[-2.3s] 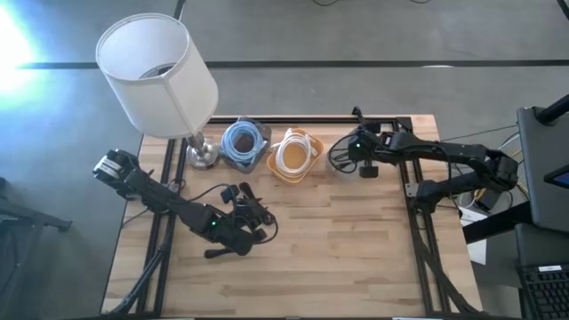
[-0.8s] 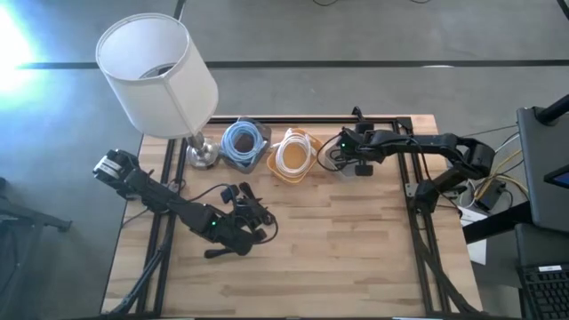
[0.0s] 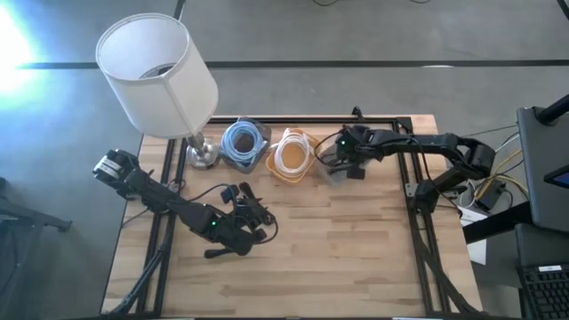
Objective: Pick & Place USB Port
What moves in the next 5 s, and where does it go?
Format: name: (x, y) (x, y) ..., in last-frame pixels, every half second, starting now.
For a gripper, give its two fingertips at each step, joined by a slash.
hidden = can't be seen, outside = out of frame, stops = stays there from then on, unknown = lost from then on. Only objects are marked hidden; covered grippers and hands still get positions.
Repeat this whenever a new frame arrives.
black bundled cable: (223, 252) (223, 252) (223, 252) (223, 252) (223, 252) (223, 252) (223, 252) hidden hidden hidden (270, 224)
robot's left gripper: (262, 199)/(267, 206) (262, 199)/(267, 206) (262, 199)/(267, 206) (262, 199)/(267, 206) (262, 196)/(267, 203) (261, 193)/(266, 200) (240, 246)/(242, 253) (230, 249)/(231, 254) (240, 246)/(241, 248) (259, 223)/(260, 225) (269, 222)/(270, 224)
robot's right gripper: (351, 155)/(351, 155) (351, 156)/(351, 152) (350, 157)/(351, 151) (328, 168)/(330, 161) (299, 202)/(299, 195) (292, 209)/(292, 203) (296, 209)/(296, 203) (296, 210)/(296, 204) (295, 209)/(295, 203) (292, 225)/(289, 219) (289, 224)/(286, 214)

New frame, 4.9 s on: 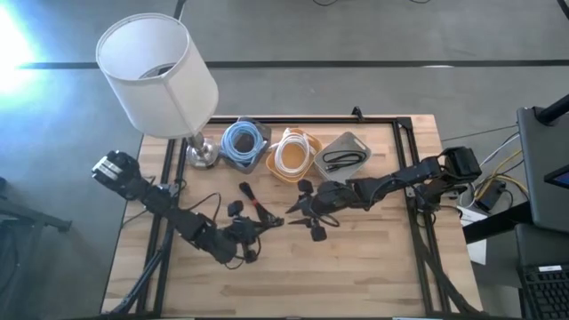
black bundled cable: (269, 225) (275, 222) (280, 220) (281, 219) (292, 207) (313, 184) (334, 167) (337, 163) stops
robot's left gripper: (267, 224)/(268, 226) (275, 220)/(276, 222) (279, 219)/(280, 220) (279, 218)/(279, 220) (277, 214)/(280, 222) stops
robot's right gripper: (289, 223)/(287, 214) (288, 224)/(285, 213) (288, 222)/(286, 215) (288, 220)/(287, 216) (293, 215)/(293, 211) (324, 172)/(325, 168) (338, 163)/(339, 159) (340, 165)/(342, 161) (344, 161)/(348, 155) (346, 164)/(351, 155) (345, 157)/(350, 148)

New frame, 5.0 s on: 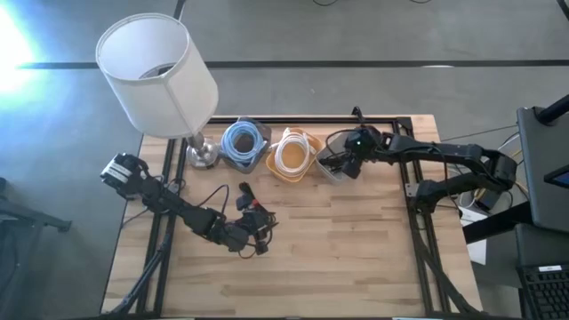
black cable with red tie: (257, 204) (257, 204) (257, 204) (257, 204) (257, 202) (271, 194) (287, 197) (289, 193) (291, 189) stops
robot's left gripper: (275, 213)/(278, 221) (272, 213)/(275, 221) (251, 201)/(252, 209) (251, 188)/(249, 197) (249, 191)/(248, 198) (261, 196)/(261, 196) (278, 196)/(279, 196) (283, 191)/(283, 192) stops
robot's right gripper: (345, 157)/(350, 148) (335, 170)/(339, 162) (325, 179)/(328, 170) (324, 179)/(327, 169) (323, 181)/(326, 171) (315, 192)/(317, 181) (316, 196)/(316, 185) (312, 195)/(313, 183) (309, 189)/(311, 178) (310, 183)/(312, 176) (312, 181)/(312, 181)

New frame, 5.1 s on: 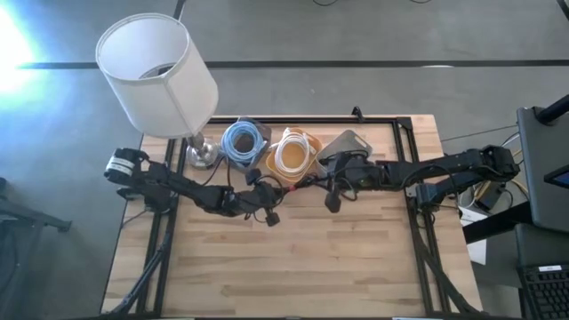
black cable with red tie: (293, 188) (313, 179) (329, 169) (344, 160) stops
robot's left gripper: (284, 189)/(285, 191) (281, 187)/(284, 195) (280, 188)/(284, 195) (280, 187)/(284, 195) (280, 187)/(284, 195) (280, 187)/(284, 195) (280, 187)/(284, 195) (278, 184)/(282, 192) (246, 166)/(251, 174) (230, 176)/(232, 185) (215, 171)/(218, 180)
robot's right gripper: (313, 182)/(313, 182) (317, 182)/(317, 182) (347, 158)/(348, 158) (354, 158)/(354, 157) (349, 162)/(350, 161) (349, 158)/(353, 156) (356, 143)/(362, 140) (346, 150)/(349, 146) (349, 163)/(350, 157) (355, 186)/(353, 179) (367, 194)/(365, 188)

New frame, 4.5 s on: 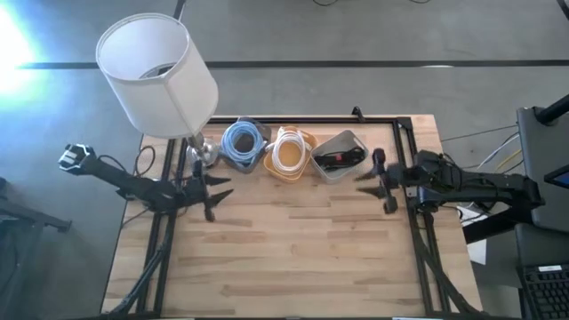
robot's left gripper: (230, 176)/(232, 185) (215, 171)/(218, 180) (214, 168)/(217, 176) (210, 159)/(215, 167) stops
robot's right gripper: (355, 186)/(353, 179) (367, 194)/(365, 188) (369, 194)/(368, 188) (363, 181)/(362, 174) (360, 180)/(360, 175) stops

